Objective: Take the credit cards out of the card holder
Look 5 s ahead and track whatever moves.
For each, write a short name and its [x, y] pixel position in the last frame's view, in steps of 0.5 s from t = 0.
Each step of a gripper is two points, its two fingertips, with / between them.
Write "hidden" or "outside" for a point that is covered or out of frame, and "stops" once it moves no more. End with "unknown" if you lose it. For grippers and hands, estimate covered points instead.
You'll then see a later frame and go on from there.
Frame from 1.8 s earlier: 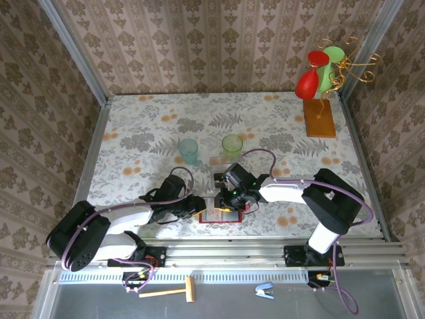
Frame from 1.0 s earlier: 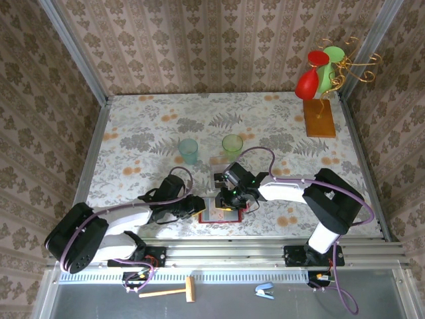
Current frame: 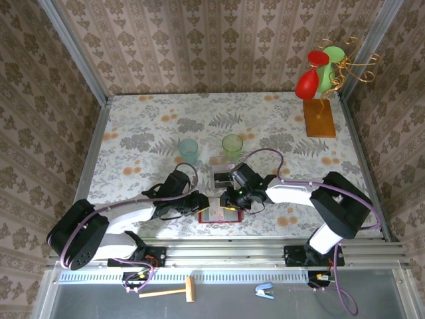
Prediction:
pink credit card: [216, 209] [216, 209] [216, 209] [216, 209] [216, 209] [216, 209] [222, 209] [229, 207] [233, 200] [233, 187] [231, 174]
robot's left gripper: [209, 205]/[212, 204] [210, 206]/[212, 205] [210, 207]/[212, 206] [210, 208]/[212, 207] [210, 208]/[212, 207] [210, 208]/[212, 207] [210, 208]/[211, 207] [209, 208]/[211, 207] [207, 206]/[210, 205] [201, 197]/[204, 195] [195, 193]/[197, 191]
robot's right gripper: [220, 206]/[224, 207] [219, 205]/[223, 207] [219, 207]/[223, 208] [218, 207]/[221, 208] [219, 208]/[221, 208] [220, 207]/[221, 207] [226, 207]/[226, 207] [233, 206]/[233, 206] [236, 196]/[236, 196] [235, 185]/[235, 185] [229, 172]/[229, 172]

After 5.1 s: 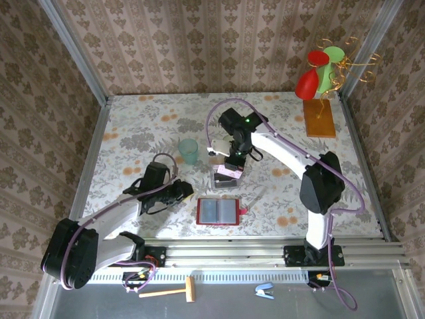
pink credit card: [230, 171] [226, 163] [224, 165] [224, 168] stops
robot's left gripper: [193, 192]/[196, 190] [190, 189]/[193, 187] [187, 189]/[190, 187] [187, 189]/[189, 187] [187, 189]/[190, 187] [188, 189]/[190, 187] [195, 194]/[198, 191] [198, 206]/[201, 204] [200, 210]/[203, 208] stops
robot's right gripper: [228, 168]/[228, 168] [224, 159]/[224, 159] [221, 162]/[221, 162] [221, 168]/[221, 168] [221, 171]/[222, 169] [223, 166]/[224, 162] [222, 176]/[224, 173] [218, 187]/[221, 185] [218, 196]/[221, 194] [218, 206]/[220, 205] [211, 208]/[214, 208]

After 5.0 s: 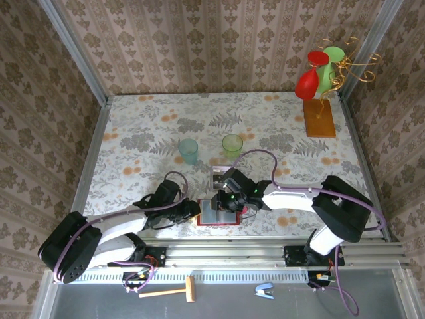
robot's left gripper: [200, 212]/[203, 210] [200, 212]/[203, 210] [200, 212]/[203, 210] [200, 212]/[203, 210] [201, 210]/[204, 208] [205, 210]/[209, 207] [207, 209]/[211, 207] [209, 208]/[212, 206] [213, 203]/[217, 201] [220, 204]/[226, 201] [228, 207]/[236, 203]
robot's right gripper: [211, 208]/[214, 209] [209, 213]/[212, 213] [210, 213]/[214, 213] [211, 212]/[215, 213] [213, 211]/[216, 212] [213, 211]/[216, 212] [214, 211]/[216, 212] [214, 211]/[217, 212] [219, 206]/[222, 207] [234, 199]/[237, 201] [240, 200]/[244, 202]

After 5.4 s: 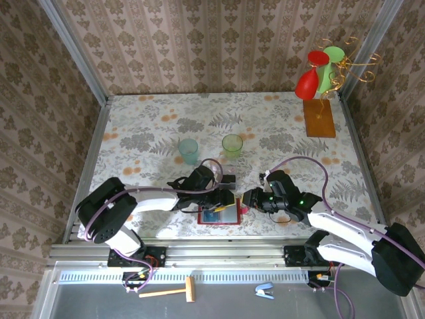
robot's left gripper: [229, 206]/[237, 202] [224, 203]/[232, 199] [212, 204]/[219, 200] [206, 208]/[212, 203] [204, 210]/[211, 205] [204, 210]/[211, 206] stops
robot's right gripper: [241, 201]/[245, 202] [238, 204]/[242, 205] [220, 206]/[224, 207] [213, 208]/[217, 209] [212, 209]/[216, 210] [212, 210]/[216, 211] [213, 211]/[218, 212] [215, 211]/[219, 212] [214, 209]/[219, 210] [213, 209]/[218, 210] [212, 211]/[217, 213]

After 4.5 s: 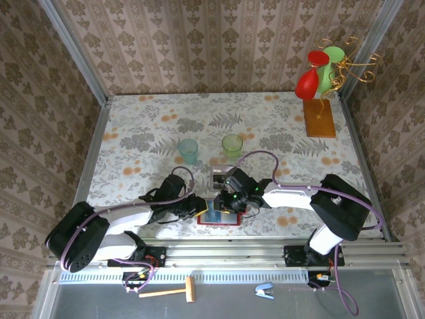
blue credit card: [213, 211] [213, 211] [214, 211] [216, 212] [216, 212] [216, 212] [216, 212] [216, 212] [217, 212] [219, 212] [228, 213]
robot's right gripper: [214, 209]/[218, 211] [212, 211]/[217, 212] [214, 213]/[218, 214] [215, 211]/[220, 212] [219, 209]/[223, 210] [218, 209]/[223, 210] [219, 210]/[223, 211] [218, 210]/[222, 211] [220, 210]/[221, 210] [224, 210]/[224, 210] [233, 211]/[233, 211]

